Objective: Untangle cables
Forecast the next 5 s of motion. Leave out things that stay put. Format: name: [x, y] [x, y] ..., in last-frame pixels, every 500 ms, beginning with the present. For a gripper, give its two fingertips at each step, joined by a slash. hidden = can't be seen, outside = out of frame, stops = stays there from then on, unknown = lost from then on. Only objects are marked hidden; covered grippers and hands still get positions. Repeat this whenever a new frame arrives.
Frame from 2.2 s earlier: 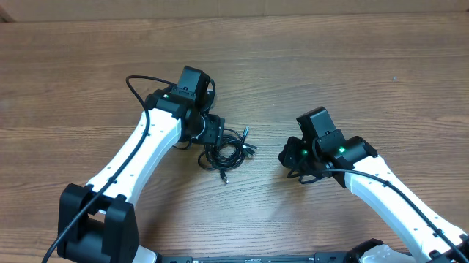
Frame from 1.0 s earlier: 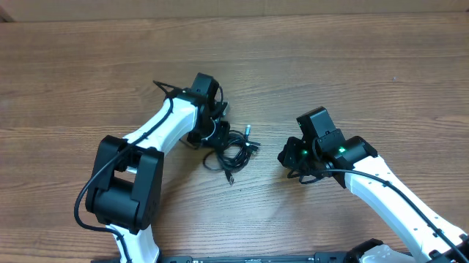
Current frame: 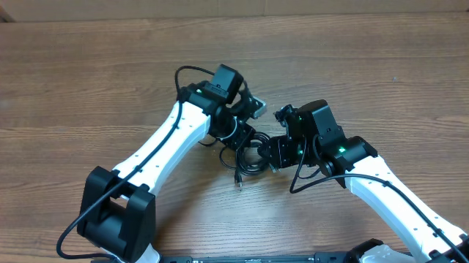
black cable bundle: [249, 153] [249, 157] [250, 161] [249, 159] [248, 155] [241, 151] [228, 146] [227, 149] [234, 150] [240, 151] [242, 151]
robot's left gripper: [249, 144]/[249, 144] [248, 154]/[248, 154] [251, 152]/[251, 153] [254, 143]/[254, 143] [261, 142]/[261, 142] [246, 138]/[246, 138] [213, 137]/[213, 137] [225, 139]/[225, 139] [237, 140]/[237, 140] stops
robot's right gripper: [261, 151]/[271, 148] [266, 158]/[277, 152] [264, 160]/[274, 153] [261, 150]/[269, 144] [264, 148]/[266, 147] [269, 150]/[269, 150] [293, 138]/[293, 138] [266, 145]/[278, 143] [255, 163]/[264, 156] [257, 157]/[265, 150] [258, 153]/[267, 144]

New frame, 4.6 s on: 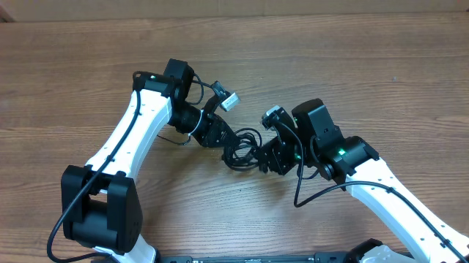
black cable bundle: [242, 151] [243, 151] [246, 151] [248, 150] [251, 145] [249, 146] [248, 153] [251, 155] [254, 147] [254, 137] [253, 126]
robot's left gripper: [239, 142]/[239, 142] [240, 143]/[240, 143] [244, 141]/[244, 141] [240, 144]/[240, 144] [229, 140]/[229, 140] [224, 145]/[224, 145] [238, 148]/[239, 149] [239, 147]/[239, 147] [248, 129]/[248, 130] [241, 111]/[242, 111] [247, 120]/[247, 120]
robot's right gripper: [257, 154]/[265, 148] [258, 153]/[267, 145] [259, 152]/[261, 150] [269, 143]/[269, 143] [280, 140]/[280, 140] [280, 130]/[280, 130] [292, 148]/[294, 149] [284, 145]/[292, 147] [269, 140]/[284, 151] [265, 126]/[272, 140] [266, 119]/[270, 128]

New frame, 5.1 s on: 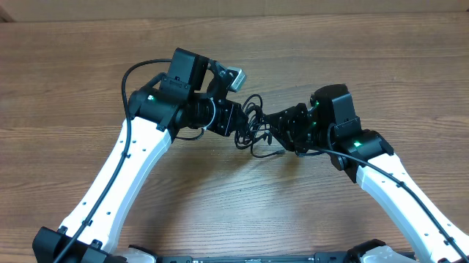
black cable bundle: [253, 126] [255, 127] [255, 128] [253, 130] [250, 133] [253, 134] [254, 137] [251, 143] stops
robot's left gripper: [247, 120]/[247, 120] [250, 119]/[250, 119] [249, 122]/[250, 122] [212, 129]/[212, 129] [234, 125]/[235, 125] [251, 131]/[251, 131] [253, 133]/[254, 133] [245, 138]/[245, 138] [242, 135]/[243, 135] [249, 137]/[249, 137] [248, 135]/[248, 135]
robot's right gripper: [266, 121]/[270, 129] [265, 124]/[268, 131] [268, 131]/[268, 131] [305, 144]/[305, 144] [278, 132]/[286, 139] [265, 131]/[271, 138] [270, 139]/[270, 139] [317, 149]/[317, 149] [265, 155]/[276, 154] [264, 150]/[272, 143] [260, 145]/[260, 145]

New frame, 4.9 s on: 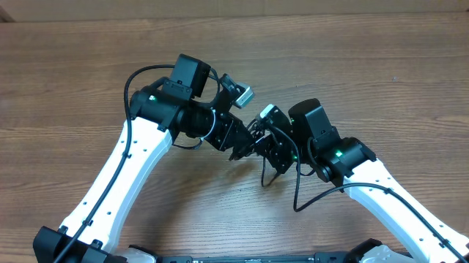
black cable bundle: [254, 142] [238, 137] [223, 138] [220, 142] [227, 142] [230, 145] [221, 145] stops
robot's left gripper: [250, 137]/[250, 137] [221, 128]/[221, 128] [197, 121]/[197, 121] [195, 122]/[195, 122] [211, 124]/[211, 124] [191, 121]/[218, 130] [181, 132]/[210, 133] [200, 126]/[220, 131] [210, 134]/[229, 143] [215, 144]/[230, 152] [223, 152]/[223, 152]
robot's right gripper: [258, 147]/[261, 144] [266, 137]/[266, 137] [262, 167]/[262, 167] [289, 149]/[291, 149] [288, 144]/[313, 146] stops

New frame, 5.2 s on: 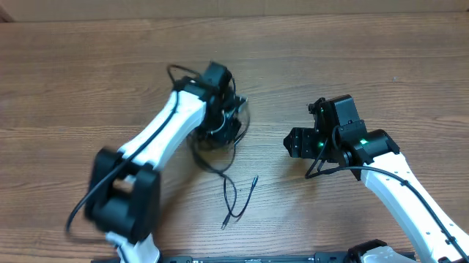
black cable bundle: [223, 145] [243, 134] [247, 130] [250, 129] [243, 136] [238, 137] [238, 139] [239, 140] [240, 140] [247, 140] [238, 146]
robot's left gripper: [232, 138]/[233, 138] [250, 124]/[251, 124] [251, 116]/[251, 116] [255, 115]/[255, 115] [248, 118]/[248, 118] [245, 117]/[245, 117] [245, 123]/[245, 123] [247, 124]/[247, 124] [249, 122]/[249, 122] [255, 126]/[255, 126] [247, 126]/[247, 126]
robot's right gripper: [287, 143]/[311, 144] [265, 131]/[285, 128] [251, 122]/[264, 117] [249, 119]/[258, 117] [246, 127]/[254, 124] [247, 147]/[253, 141] [247, 140]/[253, 130] [247, 140]/[250, 130] [247, 143]/[248, 133] [247, 140]/[248, 136] [252, 140]/[252, 140]

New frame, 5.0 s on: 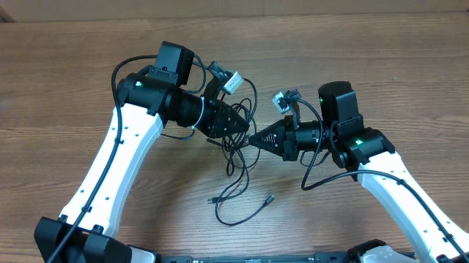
black cable bundle: [238, 146] [236, 150] [234, 152] [239, 152] [242, 152] [242, 152] [246, 151] [250, 152] [247, 156] [242, 155] [242, 156]
robot's left gripper: [247, 126]/[247, 126] [241, 129]/[241, 129] [239, 129]/[239, 129] [253, 135]/[253, 135] [255, 135]/[255, 135] [256, 134]/[256, 135] [248, 137]/[249, 137] [239, 142]/[239, 142] [234, 139]/[234, 139] [239, 140]/[239, 140] [251, 144]/[251, 144]
robot's right gripper: [252, 140]/[252, 140] [279, 138]/[279, 138] [253, 149]/[261, 141] [249, 150]/[251, 142] [249, 147]/[250, 145] [250, 145]/[250, 145] [266, 139]/[266, 139] [309, 136]/[309, 136] [296, 128]/[308, 130] [262, 143]/[276, 137] [268, 137]/[281, 132]

